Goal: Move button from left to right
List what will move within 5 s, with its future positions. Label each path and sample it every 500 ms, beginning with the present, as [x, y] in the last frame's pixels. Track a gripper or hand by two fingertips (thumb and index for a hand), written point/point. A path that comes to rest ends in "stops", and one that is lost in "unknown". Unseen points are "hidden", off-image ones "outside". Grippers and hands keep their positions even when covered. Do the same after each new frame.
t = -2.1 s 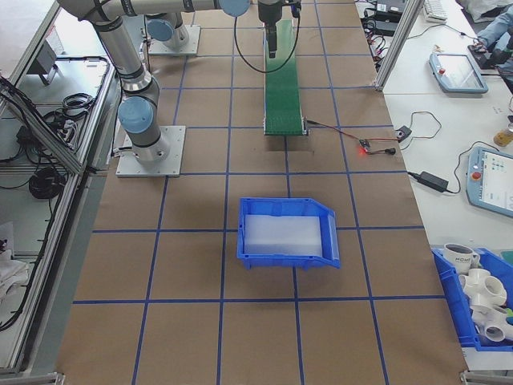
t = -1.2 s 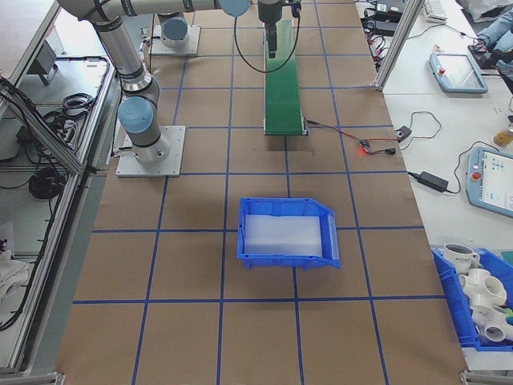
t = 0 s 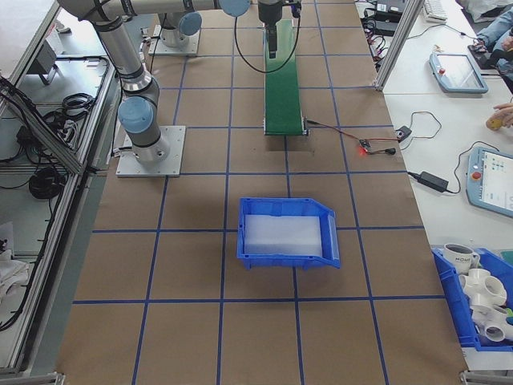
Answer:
yellow drink can: [497, 121] [498, 114] [498, 107] [499, 101] stops
human hand: [494, 107]/[491, 117] [494, 101]/[491, 110] [494, 94]/[491, 103] [497, 90]/[494, 98] [503, 91]/[501, 98] outside outside outside outside outside outside

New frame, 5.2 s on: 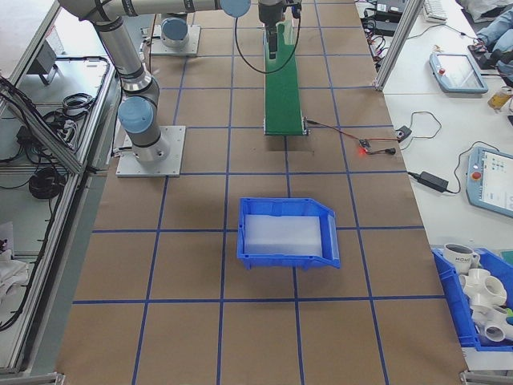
green-capped push button: [281, 28] [282, 30] [282, 32] hidden hidden hidden hidden hidden hidden [285, 75] [285, 80]
robot gripper: [273, 59]/[273, 56] [273, 59]/[273, 56] [273, 59]/[273, 56] [276, 65]/[276, 62] [281, 75]/[281, 71] [286, 87]/[286, 83] [290, 93]/[290, 89] stops

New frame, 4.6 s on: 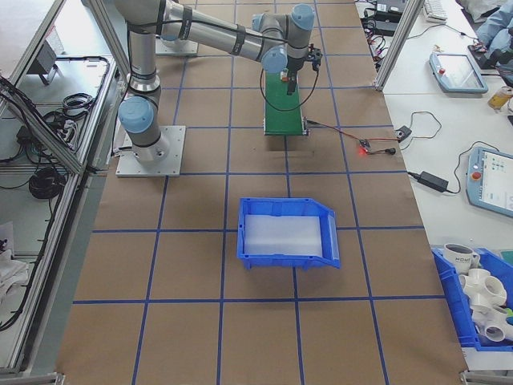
green-capped push button: [285, 75] [285, 81] [286, 88] [286, 95] [286, 103] [287, 113] [288, 125] [288, 146] [283, 201] [282, 220] [283, 228]
robot gripper: [290, 95]/[290, 91] [291, 93]/[291, 89] [291, 96]/[291, 92] [289, 103]/[289, 99] [288, 111]/[288, 105] [288, 120]/[288, 115] [289, 132]/[290, 127] [289, 153]/[290, 148] [285, 209]/[284, 203] [286, 226]/[285, 221] [290, 233]/[287, 227]

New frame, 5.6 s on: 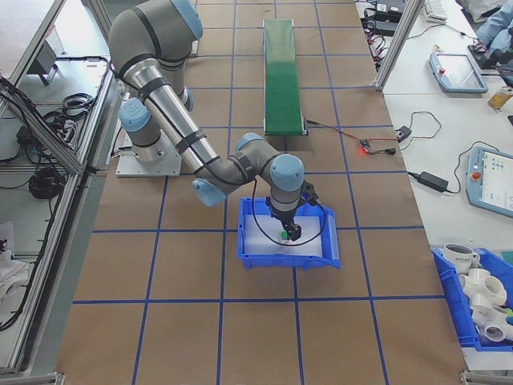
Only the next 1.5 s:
robot gripper: [293, 240]/[289, 235] [289, 191]/[286, 186] [285, 142]/[283, 138] [281, 98]/[280, 94]

